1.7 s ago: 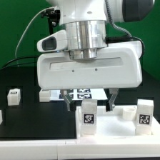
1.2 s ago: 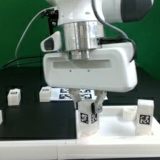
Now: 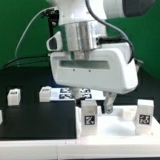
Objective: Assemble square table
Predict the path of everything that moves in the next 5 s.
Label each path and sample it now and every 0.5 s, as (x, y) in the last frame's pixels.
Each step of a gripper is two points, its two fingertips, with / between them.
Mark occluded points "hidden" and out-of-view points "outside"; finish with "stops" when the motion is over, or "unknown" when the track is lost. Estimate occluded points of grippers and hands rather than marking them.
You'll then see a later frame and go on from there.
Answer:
gripper: (82, 107)/(105, 112) (75, 111)/(108, 111) (84, 111)/(98, 112) (84, 110)/(92, 113) (87, 109)/(91, 114) (77, 109)/(102, 113) (71, 111)/(104, 109) (76, 113)/(106, 108) (83, 111)/(97, 110) (81, 110)/(95, 111) (81, 109)/(91, 112)

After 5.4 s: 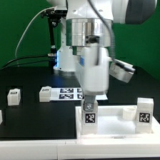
gripper: (87, 106)/(88, 110) (90, 107)/(85, 110) (92, 105)/(83, 111) (100, 93)/(94, 100) (107, 91)/(111, 96) (105, 92)/(109, 97) (103, 95)/(106, 102) (99, 99)/(99, 107) (107, 104)/(109, 116) (106, 108)/(107, 113) (107, 110)/(107, 111)

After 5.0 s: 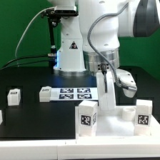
white table leg: (88, 120) (84, 118) (97, 118) (114, 113) (118, 102) (115, 98) (114, 97) (114, 98) (114, 98) (113, 97) (115, 98)
white table leg: (143, 119) (129, 108) (130, 104) (125, 97) (98, 90) (84, 90) (76, 91) (73, 92) (70, 94) (69, 96) (70, 97)
white square tabletop: (112, 126) (95, 121) (95, 119) (94, 116) (90, 116) (84, 117) (81, 118) (82, 119) (85, 121) (90, 120) (95, 121)
gripper: (107, 110)/(107, 111) (82, 105)/(83, 105) (76, 105)/(77, 106) (67, 107)/(69, 107) (53, 115)/(55, 114) (51, 117)/(53, 116) (53, 122)/(55, 121) (68, 127)/(69, 126) (80, 128)/(81, 127) (84, 128)/(85, 127) (96, 128)/(96, 127)

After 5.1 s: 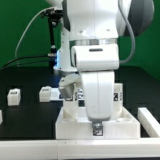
white table leg: (115, 98) (126, 97) (120, 98) (130, 98) (130, 100) stops
white table leg: (71, 98) (82, 98) (76, 97) (86, 98) (85, 100) stops
white square tabletop: (96, 121) (110, 121) (103, 122) (114, 123) (112, 126) stops
gripper: (96, 129)/(96, 127) (114, 129)/(113, 128) (104, 132)/(104, 131) (118, 133)/(118, 132) (116, 134)/(115, 132) (117, 127)/(115, 117) (94, 114)/(97, 104) (76, 105)/(93, 97) (42, 90)/(73, 86) (38, 89)/(68, 86) (40, 86)/(69, 82)

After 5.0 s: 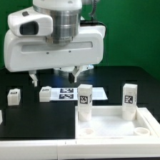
white table leg: (45, 94) (45, 94) (45, 94) (45, 94) (45, 94) (45, 94) (45, 94) (46, 94) (46, 82) (47, 72) (47, 71)
gripper: (40, 86)/(69, 82) (22, 80)/(49, 77) (21, 82)/(47, 81) (24, 82)/(48, 82) (27, 87)/(50, 88) (35, 88)/(56, 89) (35, 91)/(56, 92) (39, 93)/(53, 94) (38, 80)/(48, 80) (40, 73)/(50, 72) (39, 63)/(52, 62)

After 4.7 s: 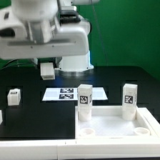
white table leg: (48, 72) (47, 70) (69, 72) (98, 79) (118, 85) (128, 92) (136, 101) (145, 110) (146, 113) (145, 116) (145, 117)
gripper: (40, 68)/(52, 67) (38, 63)/(51, 63) (73, 59)/(88, 58) (80, 66)/(94, 66) (110, 73)/(124, 72) (128, 83)/(143, 82) (132, 92)/(147, 91) (138, 100)/(152, 99) (139, 104)/(152, 103) (139, 106)/(153, 106) (131, 107)/outside

